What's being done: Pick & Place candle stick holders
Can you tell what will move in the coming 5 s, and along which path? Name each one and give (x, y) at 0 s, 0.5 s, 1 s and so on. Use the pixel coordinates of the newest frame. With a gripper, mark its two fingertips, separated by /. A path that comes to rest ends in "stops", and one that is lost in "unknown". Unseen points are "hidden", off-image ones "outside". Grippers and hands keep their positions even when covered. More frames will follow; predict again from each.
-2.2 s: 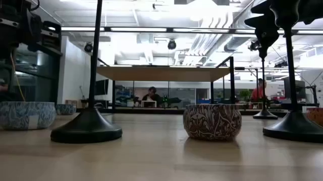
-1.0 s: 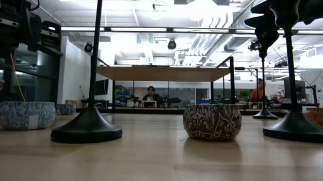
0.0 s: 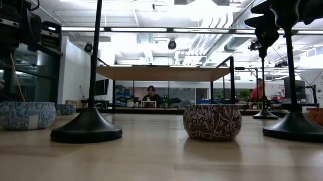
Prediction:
robot's right gripper: (250, 11)/(244, 21) (250, 11)/(244, 21) (250, 11)/(244, 21) (243, 12)/(239, 21) (239, 40)/(242, 43) (246, 54)/(251, 56) (257, 76)/(264, 78) (267, 87)/(275, 88) (252, 79)/(266, 82) (253, 72)/(266, 75) (252, 67)/(266, 68)

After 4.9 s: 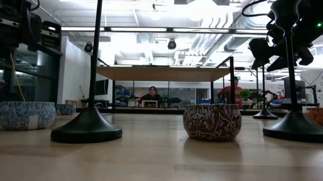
black candlestick holder: (264, 83) (264, 83) (264, 83) (263, 83) (262, 83) (265, 67) (258, 36) (223, 28) (216, 33) (210, 39) (203, 44)
robot's right gripper: (252, 68)/(266, 69) (250, 70)/(262, 71) (253, 71)/(260, 72) (256, 71)/(257, 71) (256, 71)/(256, 71) (258, 56)/(258, 56) (250, 27)/(250, 27) (215, 16)/(215, 16) (193, 26)/(193, 26) (196, 35)/(196, 35) (198, 36)/(198, 36)

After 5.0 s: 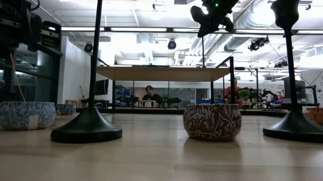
robot's right gripper: (198, 36)/(198, 36) (197, 39)/(197, 39) (197, 40)/(197, 40) (198, 39)/(198, 39) (198, 39)/(199, 40) (197, 38)/(201, 39) (202, 35)/(208, 37) (203, 33)/(209, 35) (223, 20)/(227, 26) (273, 7)/(265, 23) outside/(301, 40)

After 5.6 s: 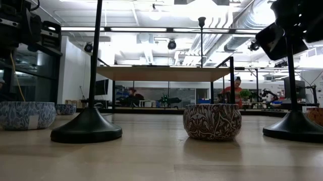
black candlestick holder: (292, 70) (292, 70) (291, 70) (276, 50) (242, 25) (214, 21) (205, 33) (207, 42) (207, 45) stops
robot's right gripper: (302, 40)/(271, 53) (289, 39)/(273, 48) (281, 44)/(277, 46) (272, 17)/(268, 20) outside (207, 3)/(207, 4) (200, 23)/(201, 24) (201, 36)/(202, 36) (203, 39)/(204, 39) (201, 41)/(203, 42) (200, 40)/(201, 41)

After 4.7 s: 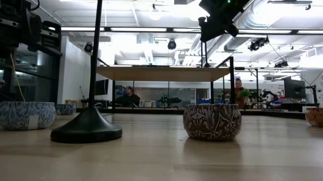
robot's left gripper: (20, 10)/outside (20, 10)/outside (20, 10)/outside (21, 11)/outside (21, 10)/outside (20, 10)/outside (20, 10)/outside (20, 11)/outside (21, 11)/outside (21, 11)/outside (40, 17)/(19, 9)
robot's right gripper: (201, 41)/(202, 41) (200, 41)/(201, 41) (200, 41)/(202, 42) (200, 41)/(202, 42) (198, 40)/(203, 43) (203, 41)/(209, 45) (214, 37)/(219, 42) (228, 25)/(230, 32) (246, 34)/(244, 43) (248, 38)/(245, 45) (242, 34)/(240, 41)

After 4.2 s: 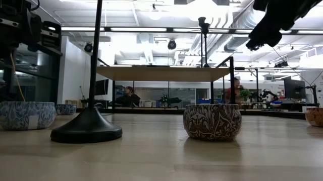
robot's left gripper: (21, 11)/outside (20, 10)/outside (60, 26)/(45, 20) (64, 30)/(51, 22) (62, 24)/(48, 13) (54, 6)/outside outside outside outside outside outside
robot's right gripper: (248, 38)/(246, 46) (247, 38)/(244, 45) (241, 33)/(239, 41) (240, 34)/(240, 42) (240, 34)/(240, 42) (240, 34)/(240, 42) (240, 34)/(240, 42) (239, 38)/(239, 46) (238, 43)/(238, 51) stops

